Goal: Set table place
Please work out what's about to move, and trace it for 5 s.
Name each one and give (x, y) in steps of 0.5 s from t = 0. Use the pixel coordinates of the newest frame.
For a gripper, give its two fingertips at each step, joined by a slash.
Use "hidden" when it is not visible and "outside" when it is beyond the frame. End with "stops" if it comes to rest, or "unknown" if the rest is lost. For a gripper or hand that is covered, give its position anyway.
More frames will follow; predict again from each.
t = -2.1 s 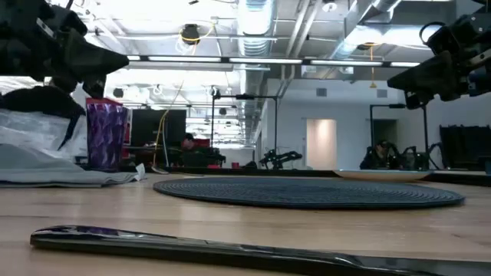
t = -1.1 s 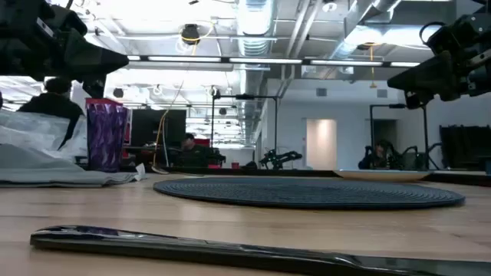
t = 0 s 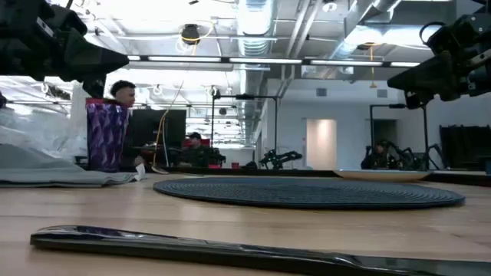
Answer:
left gripper: (129, 61)/(127, 61) (129, 55)/(127, 54) (129, 25)/(127, 23) (157, 35)/(154, 30) (184, 45)/(181, 37) (213, 64)/(210, 54) (234, 98)/(232, 92) (229, 122)/(229, 119) (231, 149)/(233, 146) (228, 170)/(228, 161) (220, 179)/(220, 174)
right gripper: (387, 84)/(389, 81) (387, 84)/(389, 81) (387, 84)/(389, 81) (387, 83)/(389, 80) (387, 82)/(389, 80) (386, 81)/(387, 78) (371, 70)/(373, 68) (354, 88)/(355, 85) (353, 111)/(352, 108) (351, 109)/(350, 106) (348, 105)/(347, 102)

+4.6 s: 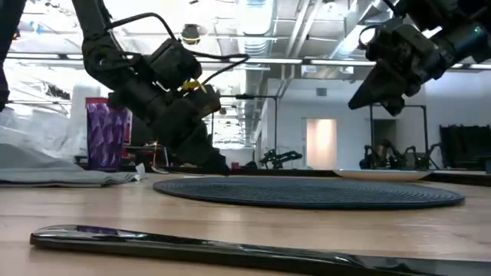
dark blue round woven placemat: (308, 192) (304, 192) (282, 193) (260, 194) stops
left gripper: (227, 174)/(226, 164) (218, 180)/(219, 176) (196, 173)/(199, 170) (183, 155)/(187, 150) (211, 114)/(212, 107) (222, 102)/(224, 92) (256, 114)/(257, 103) (302, 129)/(303, 117) (309, 130)/(314, 120) (309, 136)/(315, 128) (319, 146)/(325, 139)
right gripper: (351, 108)/(349, 105) (348, 104)/(346, 101) (347, 103)/(346, 100) (347, 105)/(346, 102) (354, 123)/(352, 120) (366, 145)/(364, 141) (365, 146)/(363, 142) (357, 136)/(355, 133) (364, 129)/(362, 126) (378, 128)/(375, 125) (389, 126)/(385, 122)

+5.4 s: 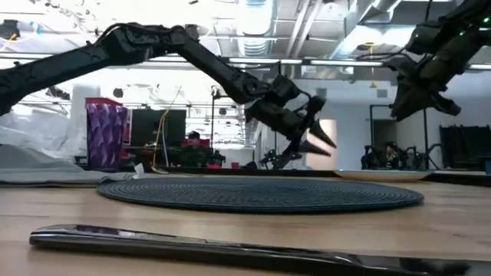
left gripper: (331, 155)/(336, 147) (333, 153)/(337, 146) (335, 152)/(339, 145) (337, 153)/(341, 147) (339, 156)/(343, 150) (350, 124)/(356, 117) (364, 84)/(365, 79) (344, 46)/(344, 43) (298, 43)/(298, 40) (229, 49)/(229, 45) (220, 57)/(220, 53)
right gripper: (397, 121)/(392, 117) (397, 119)/(392, 114) (397, 117)/(391, 112) (397, 117)/(391, 111) (397, 117)/(391, 111) (398, 127)/(393, 122) (392, 140)/(387, 135) (377, 135)/(374, 131) (373, 134)/(370, 130) (377, 144)/(374, 141) (370, 157)/(366, 155)

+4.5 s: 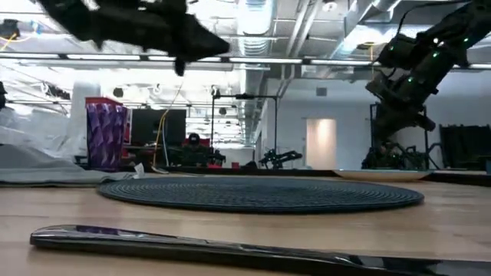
light blue plate: (382, 175) (381, 175) (381, 175) (373, 175) (371, 176) (353, 175) (330, 174) (321, 174) stops
left gripper: (229, 49)/(229, 45) (220, 57)/(220, 53) (211, 64)/(211, 61) (209, 70)/(209, 66) (208, 80)/(208, 77) (208, 84)/(208, 80) (208, 85)/(209, 81) (221, 99)/(222, 96) (242, 121)/(243, 118) (258, 134)/(261, 129) (270, 132)/(274, 122)
right gripper: (377, 144)/(374, 141) (370, 157)/(366, 155) (363, 170)/(359, 168) (340, 169)/(337, 167) (343, 171)/(340, 169) (327, 167)/(324, 165) (303, 162)/(301, 159) (312, 158)/(310, 155) (342, 156)/(340, 153) (361, 157)/(359, 151) (361, 164)/(362, 150)

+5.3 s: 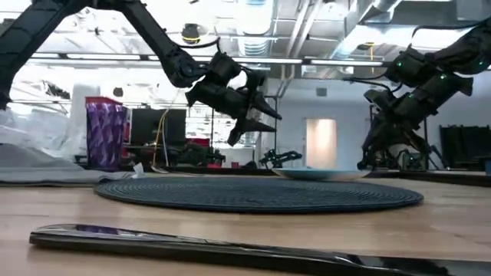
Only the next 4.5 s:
dark blue round woven placemat: (259, 194) (259, 194) (259, 194) (259, 194) (259, 194) (259, 194) (259, 194) (254, 196) (249, 198) (245, 199)
light blue plate: (321, 174) (321, 174) (321, 174) (321, 174) (321, 174) (321, 174) (321, 174) (313, 171) (303, 168) (295, 153)
left gripper: (276, 130)/(282, 118) (265, 149)/(273, 139) (278, 149)/(285, 138) (264, 156)/(272, 146) (264, 155)/(271, 145) (271, 144)/(276, 134) (274, 140)/(278, 129) (273, 102)/(276, 89) (270, 56)/(272, 41) (270, 44)/(272, 31)
right gripper: (361, 169)/(363, 150) (372, 161)/(374, 155) (372, 169)/(376, 160) (370, 170)/(373, 161) (369, 171)/(370, 163) (368, 175)/(370, 168) (366, 176)/(362, 168) (356, 173)/(352, 167) (344, 169)/(340, 165) (337, 149)/(332, 146)

